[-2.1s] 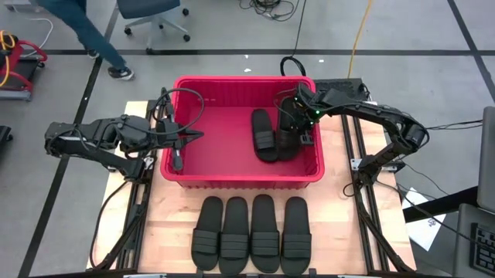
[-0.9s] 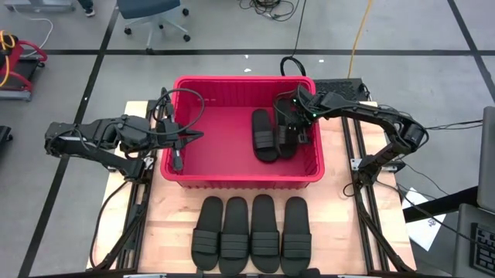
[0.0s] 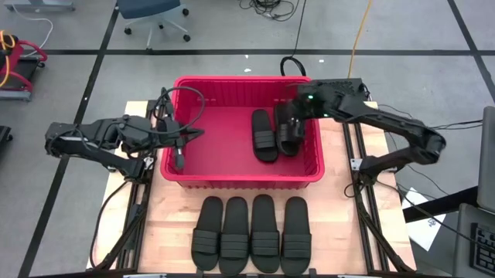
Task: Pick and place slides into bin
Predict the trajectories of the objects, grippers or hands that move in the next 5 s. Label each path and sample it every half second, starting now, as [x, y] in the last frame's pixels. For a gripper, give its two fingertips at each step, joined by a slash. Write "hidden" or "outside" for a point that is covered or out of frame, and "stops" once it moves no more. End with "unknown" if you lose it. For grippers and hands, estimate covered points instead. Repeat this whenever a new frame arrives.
robot's left gripper: [204, 130]/[205, 131] [221, 114]/[221, 115] [239, 102]/[239, 103] [249, 107]/[249, 108] [255, 110]/[257, 116] [256, 111]/[258, 117] [256, 111]/[258, 117] [248, 97]/[250, 104] [238, 89]/[240, 97] stops
robot's right gripper: [282, 117]/[283, 107] [295, 112]/[296, 110] [307, 120]/[307, 120] [309, 121]/[309, 121] [304, 126]/[304, 126] [301, 133]/[301, 133] [299, 132]/[299, 132] [284, 118]/[284, 118] [266, 118]/[266, 118] [270, 128]/[270, 128] [275, 128]/[275, 128]

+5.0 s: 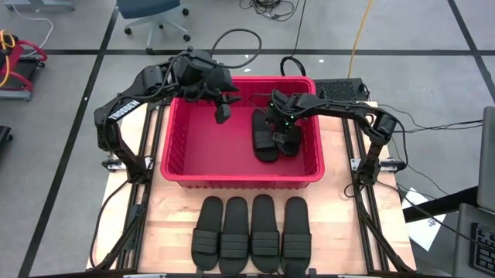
robot's left gripper: [238, 90]/[240, 97] [238, 90]/[241, 97] [238, 90]/[241, 97] [232, 96]/[234, 104] [227, 109]/[228, 117] [226, 137]/[226, 138] [223, 151]/[223, 151] stops
robot's right gripper: [275, 128]/[275, 128] [278, 128]/[278, 128] [275, 119]/[275, 119] [285, 119]/[285, 116] [297, 135]/[297, 134] [310, 178]/[310, 178] [310, 219]/[310, 219] [314, 226]/[314, 226] [309, 228]/[309, 224] [309, 227]/[308, 222] [304, 233]/[303, 228]

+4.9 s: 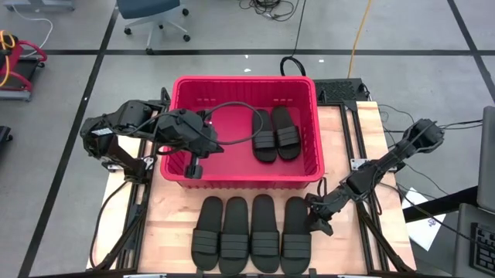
black slide sandal: [296, 236] [296, 236] [296, 236] [296, 237] [296, 238] [296, 238] [301, 235] [309, 230] [309, 214] [301, 185] [290, 151]
robot's left gripper: [223, 151]/[223, 151] [224, 151]/[224, 151] [224, 151]/[224, 151] [224, 151]/[224, 151] [224, 150]/[223, 152] [224, 150]/[224, 152] [224, 151]/[223, 151] [224, 151]/[224, 151] [224, 145]/[224, 145] [225, 143]/[224, 146] [225, 140]/[224, 148]
robot's right gripper: [305, 232]/[304, 227] [305, 241]/[304, 236] [304, 243]/[303, 241] [302, 242]/[302, 242] [301, 241]/[301, 241] [302, 242]/[302, 242] [310, 237]/[310, 237] [324, 229]/[324, 229] [328, 216]/[328, 216] [313, 186]/[313, 186] [301, 150]/[301, 150]

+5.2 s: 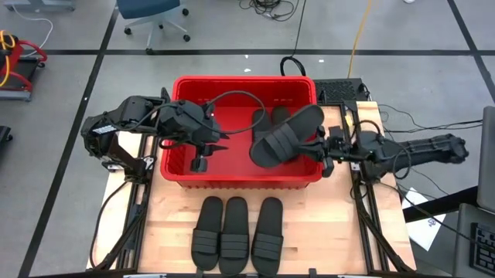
black slide sandal: [286, 137] [272, 126] [260, 118] [262, 124] [284, 126] [290, 127] [290, 127] [289, 126] [293, 123] [291, 126] [291, 127]
robot's right gripper: [298, 145]/[298, 145] [280, 135]/[280, 134] [264, 120]/[264, 120] [268, 128]/[268, 128] [288, 131]/[288, 131] [295, 134]/[295, 134] [293, 133]/[293, 133] [293, 133]/[293, 133] [296, 131]/[296, 131] [293, 133]/[293, 133] [294, 136]/[294, 136]

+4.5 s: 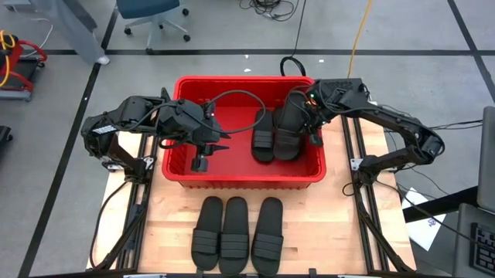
black slide sandal: [291, 126] [291, 127] [291, 129] [291, 129] [293, 130] [292, 134] [295, 134] [294, 134] [293, 131] [287, 124] [279, 123]
robot's left gripper: [229, 138]/[228, 147] [229, 138]/[228, 147] [229, 138]/[228, 147] [229, 138]/[228, 147] [229, 138]/[228, 147] [229, 138]/[228, 147] [229, 138]/[228, 147] [229, 138]/[228, 147] [229, 138]/[228, 147] [229, 138]/[228, 147] [243, 128]/[243, 136]
robot's right gripper: [293, 133]/[293, 133] [294, 136]/[294, 136] [294, 136]/[294, 136] [294, 136]/[294, 136] [297, 137]/[297, 137] [298, 142]/[298, 142] [298, 140]/[298, 139] [298, 140]/[298, 139] [297, 137]/[297, 137] [285, 125]/[285, 125] [278, 129]/[278, 128]

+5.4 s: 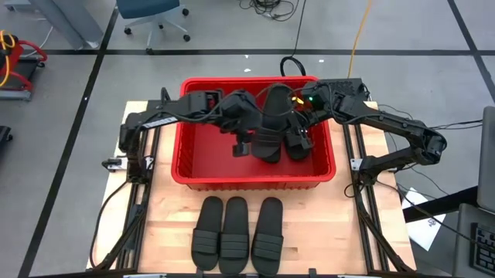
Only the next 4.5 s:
black slide sandal: [272, 121] [273, 123] [272, 122] [272, 121] [271, 120] [269, 119] [254, 114] [238, 107] [243, 116] [244, 124]
robot's left gripper: [258, 129]/[258, 136] [264, 120]/[264, 127] [265, 127]/[265, 134] [264, 127]/[264, 134] [263, 129]/[263, 135] [262, 133]/[262, 133] [252, 126]/[251, 126] [238, 118]/[238, 118] [239, 127]/[239, 127] [242, 137]/[242, 137]
robot's right gripper: [277, 131]/[277, 131] [277, 134]/[277, 134] [277, 134]/[277, 134] [277, 134]/[277, 134] [276, 133]/[276, 133] [276, 132]/[276, 132] [278, 132]/[276, 125] [290, 131]/[289, 122] [302, 129]/[300, 119] [303, 129]/[302, 119]

